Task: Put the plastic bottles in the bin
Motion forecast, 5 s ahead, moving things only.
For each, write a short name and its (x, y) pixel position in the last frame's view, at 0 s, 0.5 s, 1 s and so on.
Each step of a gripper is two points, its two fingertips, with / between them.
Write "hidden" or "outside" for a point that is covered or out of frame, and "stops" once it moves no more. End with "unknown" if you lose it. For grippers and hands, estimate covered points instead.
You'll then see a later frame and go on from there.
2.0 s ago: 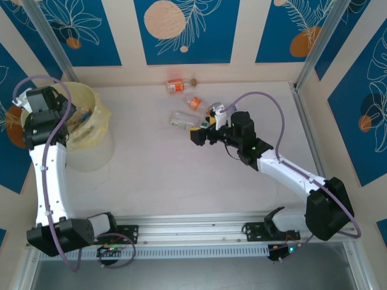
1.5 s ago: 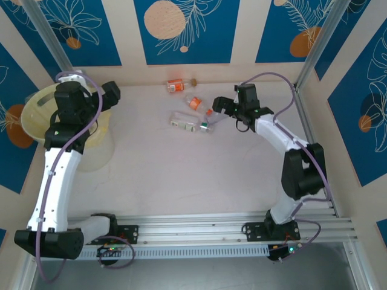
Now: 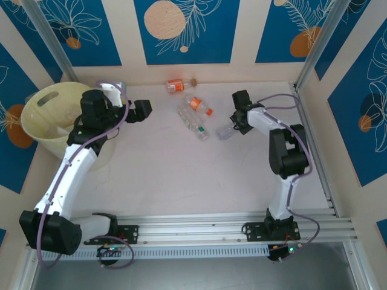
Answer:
clear bottle with white cap: (235, 127) (238, 132) (226, 127) (218, 122) (214, 118) (214, 116) (206, 112) (174, 88) (93, 78) (61, 88) hidden
robot's left gripper: (131, 101)/(150, 100) (165, 111)/(181, 115) (196, 120)/(207, 126) (209, 127)/(218, 136) (214, 131)/(220, 137) (214, 129)/(219, 134) (209, 128)/(214, 132) (176, 101)/(185, 106) (87, 89)/(100, 86) (69, 103)/(80, 97) (65, 106)/(77, 91)
robot's right gripper: (239, 119)/(245, 127) (242, 124)/(249, 130) (226, 114)/(232, 118) (213, 110)/(218, 113) (211, 106)/(216, 110) (212, 106)/(220, 111) (228, 98)/(238, 106) (240, 102)/(252, 112) (232, 104)/(244, 114) stops

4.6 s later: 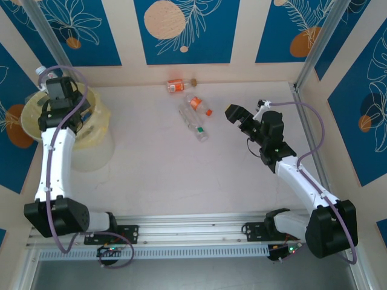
clear bottle with white cap: (57, 90) hidden hidden hidden (79, 108) (79, 108) (79, 108) (79, 108) (79, 108) hidden hidden
clear bottle with green and white label: (193, 123) (193, 123) (193, 123) (193, 123) (193, 123) (199, 120) (196, 111) (189, 108) (180, 108) (131, 83) (91, 86)
orange-label bottle with orange cap: (198, 105) (198, 105) (198, 105) (198, 105) (198, 104) (206, 100) stops
robot's left gripper: (67, 105)/(76, 98) (65, 107)/(79, 88) (69, 100)/(83, 79) (109, 87)/(125, 75) (154, 100)/(170, 99) (170, 111)/(188, 107) (185, 108)/(199, 104) (189, 105)/(199, 102) (180, 100)/(187, 97) (129, 77)/(142, 77) (46, 80)/(62, 73)
robot's right gripper: (230, 105)/(242, 115) (230, 105)/(242, 115) (227, 107)/(240, 115) (197, 117)/(212, 117) (196, 132)/(207, 130) (203, 137)/(210, 135) (198, 127)/(205, 126) (190, 127)/(197, 126) (191, 118)/(206, 115) (210, 109)/(227, 109) (206, 114)/(222, 116)

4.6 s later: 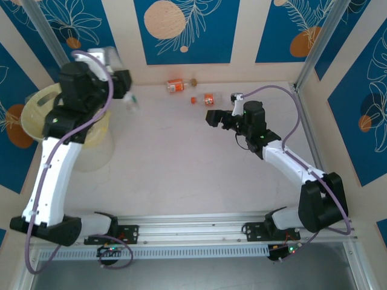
clear bottle with green and white label: (121, 79) (83, 88) (70, 102) (78, 109) (80, 110) (80, 110) hidden (82, 108) stops
orange-label bottle with orange cap: (206, 99) (206, 99) (206, 99) (206, 99) (206, 99) (206, 99) (206, 99) (204, 100) (196, 104) (190, 105) (191, 106)
bin with yellow liner: (68, 126) (68, 126) (71, 125) (77, 121) stops
robot's left gripper: (108, 72)/(123, 71) (48, 83)/(63, 76) (71, 106)/(84, 100) (76, 112)/(94, 102) (75, 98)/(95, 86) (76, 98)/(95, 86) (105, 86)/(127, 81) (141, 93)/(160, 94) (162, 107)/(181, 104) (169, 109)/(187, 105) (175, 93)/(193, 97)
robot's right gripper: (209, 110)/(226, 111) (206, 114)/(222, 116) (205, 114)/(221, 117) (202, 115)/(218, 118) (199, 118)/(215, 120) (201, 110)/(217, 113) (208, 89)/(224, 88) (209, 92)/(221, 93) (198, 107)/(209, 107) (189, 115)/(201, 111) (202, 106)/(216, 108)

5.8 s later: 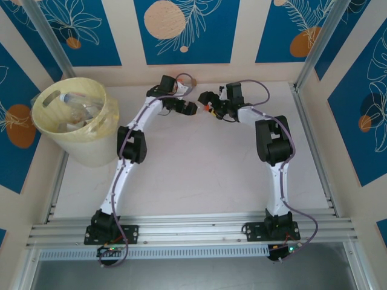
orange-label bottle with orange cap: (194, 108) (195, 108) (195, 104) (178, 83) (118, 74) hidden hidden (64, 119) stops
robot's left gripper: (185, 106)/(198, 110) (188, 112)/(200, 119) (188, 112)/(196, 117) (178, 84)/(189, 90) (116, 81)/(132, 83) (56, 122)/(70, 117) (46, 117)/(71, 105) (123, 76)/(148, 75) (170, 76)/(189, 74) (165, 90)/(181, 84) (170, 80)/(183, 74)
robot's right gripper: (199, 98)/(209, 109) (200, 98)/(209, 110) (204, 101)/(213, 113) (217, 95)/(227, 105) (217, 97)/(228, 107) (216, 99)/(227, 109) (214, 101)/(226, 111) (211, 97)/(223, 107) (208, 90)/(217, 101) (204, 85)/(212, 97) (201, 89)/(210, 100)

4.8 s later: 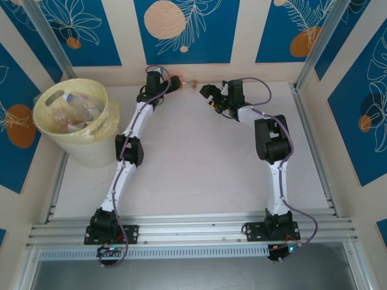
orange-label bottle with gold cap: (181, 83) (183, 83) (190, 84) (205, 89) (214, 94) (214, 92) (215, 92) stops
robot's left gripper: (166, 85)/(180, 78) (167, 80)/(181, 74) (174, 85)/(186, 79) (200, 96)/(212, 95) (195, 85)/(209, 84) (199, 95)/(212, 95) (200, 94)/(214, 94) (199, 95)/(213, 92) (208, 99)/(218, 97) (214, 102)/(223, 101) (206, 101)/(217, 98)
robot's right gripper: (201, 89)/(210, 100) (203, 86)/(211, 97) (204, 85)/(213, 96) (213, 90)/(223, 102) (211, 82)/(222, 95) (217, 92)/(227, 106) (226, 89)/(237, 103) (218, 85)/(228, 95) (213, 91)/(224, 100) (213, 94)/(223, 103) (214, 100)/(223, 105)

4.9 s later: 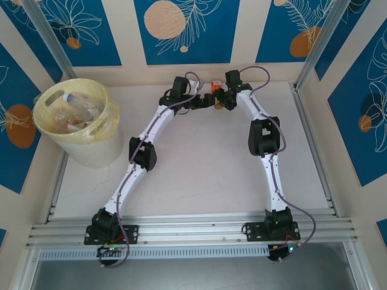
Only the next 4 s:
orange-label bottle with gold cap: (217, 93) (217, 95) (215, 96) (211, 95) (205, 90) (193, 93) (159, 86) (87, 84) hidden
robot's left gripper: (208, 103)/(219, 100) (200, 96)/(212, 94) (199, 97)/(211, 92) (209, 89)/(217, 84) (206, 81)/(214, 77) (194, 85)/(203, 84) (168, 84)/(179, 85) (53, 76)/(72, 71) (73, 95)/(87, 99)
robot's right gripper: (214, 99)/(223, 104) (215, 104)/(221, 107) (209, 108)/(216, 109) (208, 110)/(214, 111) (203, 103)/(209, 103) (194, 109)/(199, 108) (194, 110)/(206, 108) (221, 99)/(238, 106) (224, 102)/(241, 110)

